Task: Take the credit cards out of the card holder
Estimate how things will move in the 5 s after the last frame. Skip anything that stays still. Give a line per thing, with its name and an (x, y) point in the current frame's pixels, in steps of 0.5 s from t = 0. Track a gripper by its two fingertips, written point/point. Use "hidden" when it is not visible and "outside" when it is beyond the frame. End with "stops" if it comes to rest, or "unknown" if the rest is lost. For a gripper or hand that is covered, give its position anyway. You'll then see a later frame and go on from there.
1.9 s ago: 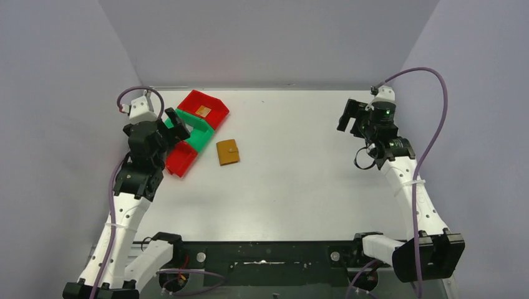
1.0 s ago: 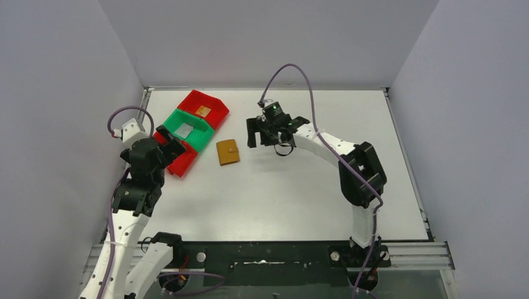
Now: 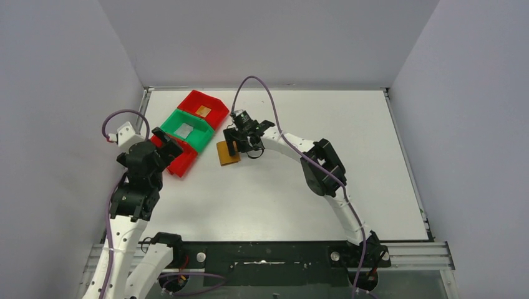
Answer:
tan card holder: (228, 152) (229, 151) (239, 156) (254, 168) (256, 176) (257, 184) (257, 184) (256, 184) (254, 187) stops
robot's left gripper: (152, 155)/(173, 139) (152, 155)/(174, 140) (153, 155)/(175, 140) (159, 155)/(181, 141) (168, 154)/(190, 142) (184, 166)/(203, 155) (215, 182)/(229, 177) (229, 184)/(243, 179) (233, 188)/(245, 184) (235, 191)/(246, 187) (244, 192)/(249, 190)
robot's right gripper: (230, 153)/(246, 149) (227, 150)/(242, 146) (240, 151)/(247, 149) (257, 173)/(265, 171) (259, 176)/(274, 172) (259, 183)/(268, 181) (260, 181)/(263, 181) (259, 182)/(261, 181) (256, 184)/(258, 184) stops

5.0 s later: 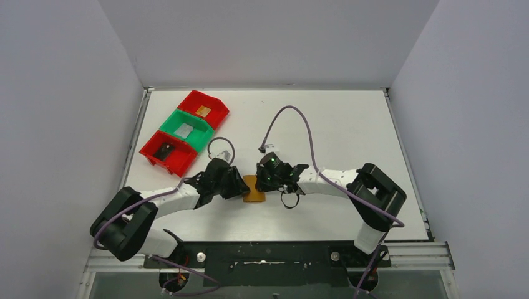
robot's left gripper: (244, 192)/(249, 190) (243, 191)/(247, 190) (243, 192)/(251, 189) (245, 193)/(252, 191) (244, 193)/(251, 191) (243, 194)/(251, 192) (243, 194)/(250, 192) (242, 194)/(250, 193) (242, 195)/(250, 193) (241, 195)/(250, 193) (216, 165)/(229, 159)
robot's right gripper: (256, 187)/(258, 187) (260, 188)/(262, 187) (260, 189)/(261, 188) (258, 186)/(259, 186) (264, 184)/(271, 184) (267, 185)/(274, 184) (261, 189)/(272, 187) (262, 188)/(271, 187) (270, 186)/(275, 186) (274, 186)/(276, 186) (276, 188)/(276, 188)

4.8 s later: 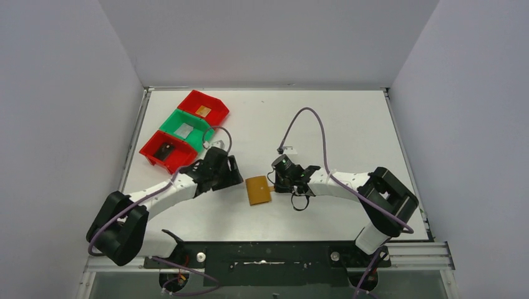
tan card holder: (259, 190) (259, 190) (259, 191) (260, 190) (263, 190) (269, 192) (278, 195) (287, 197) (288, 197) (285, 197) (280, 197)
red and green three-bin tray: (184, 132) (184, 132) (184, 132) (188, 133) (203, 135) (223, 138) (241, 143) (251, 147) stops
robot's left gripper: (229, 183)/(242, 180) (199, 135)/(212, 126) (196, 125)/(207, 116) (201, 129)/(211, 121) (218, 132)/(228, 127) (242, 147)/(252, 144) (257, 153)/(267, 151) (267, 158)/(277, 157) (268, 149)/(282, 147) (252, 160)/(267, 158) (239, 182)/(254, 180)
robot's right gripper: (275, 187)/(276, 187) (276, 188)/(276, 188) (276, 188)/(277, 188) (277, 187)/(278, 187) (279, 185)/(279, 185) (285, 190)/(286, 190) (293, 195)/(293, 195) (304, 197)/(304, 197) (306, 193)/(308, 194) (304, 198)/(304, 198) (292, 198)/(293, 198)

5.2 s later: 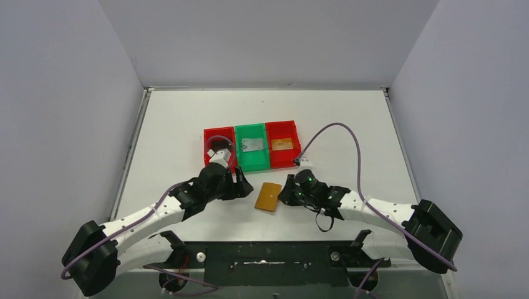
tan card holder: (268, 197) (258, 196) (255, 196) (262, 198) stops
robot's left gripper: (238, 190)/(253, 188) (237, 195)/(250, 193) (230, 198)/(244, 195) (233, 201)/(247, 198) (238, 201)/(251, 198) (242, 202)/(254, 199) (239, 201)/(251, 199) (246, 196)/(257, 194) (250, 197)/(262, 196) stops
robot's right gripper: (279, 197)/(280, 197) (263, 190)/(264, 190) (267, 190)/(267, 190) (290, 200)/(291, 200) (285, 194)/(293, 195) (267, 188)/(280, 189) (264, 191)/(273, 191) (278, 198)/(280, 198) stops

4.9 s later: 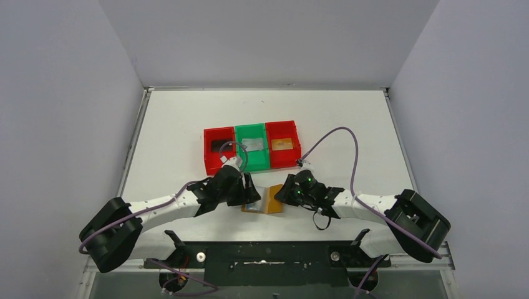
tan card holder: (263, 200) (263, 200) (263, 200) (263, 200) (263, 200) (265, 200) (270, 200) (273, 201) (272, 200) (268, 200) (266, 200)
robot's left gripper: (248, 199)/(260, 198) (250, 200)/(262, 199) (255, 201)/(265, 199) (255, 200)/(266, 199) (251, 200)/(263, 199) (263, 200)/(274, 199) (268, 202)/(278, 201) (272, 201)/(280, 200) (260, 197)/(270, 196) (251, 195)/(262, 193) (249, 200)/(261, 197)
robot's right gripper: (275, 197)/(276, 198) (275, 197)/(276, 198) (275, 197)/(276, 198) (275, 197)/(277, 198) (275, 198)/(277, 198) (275, 199)/(277, 199) (276, 196)/(281, 197) (278, 192)/(287, 196) (283, 198)/(284, 198) (276, 198)/(277, 199) (275, 198)/(275, 198)

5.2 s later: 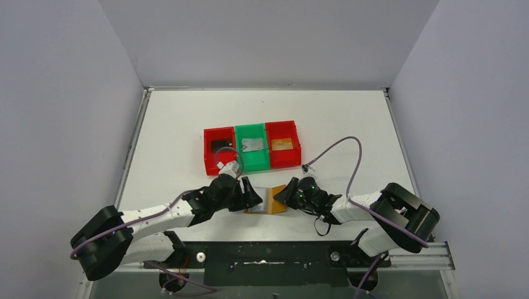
tan card holder: (266, 200) (265, 200) (263, 200) (262, 200) (265, 200) (267, 199) (273, 199) (278, 200) stops
robot's left gripper: (251, 203)/(262, 200) (250, 204)/(262, 201) (250, 199)/(262, 196) (262, 198)/(272, 197) (269, 200)/(279, 199) (276, 202)/(278, 202) (277, 204)/(287, 205) (286, 199)/(295, 201) (291, 198)/(299, 199) (289, 196)/(298, 197) (264, 192)/(274, 192)
robot's right gripper: (274, 198)/(275, 198) (272, 198)/(273, 198) (271, 198)/(272, 198) (271, 198)/(271, 198) (274, 197)/(277, 198) (284, 192)/(289, 195) (288, 193)/(295, 197) (296, 194)/(298, 195) (300, 197)/(305, 200) (304, 194)/(307, 196) (290, 186)/(292, 187)

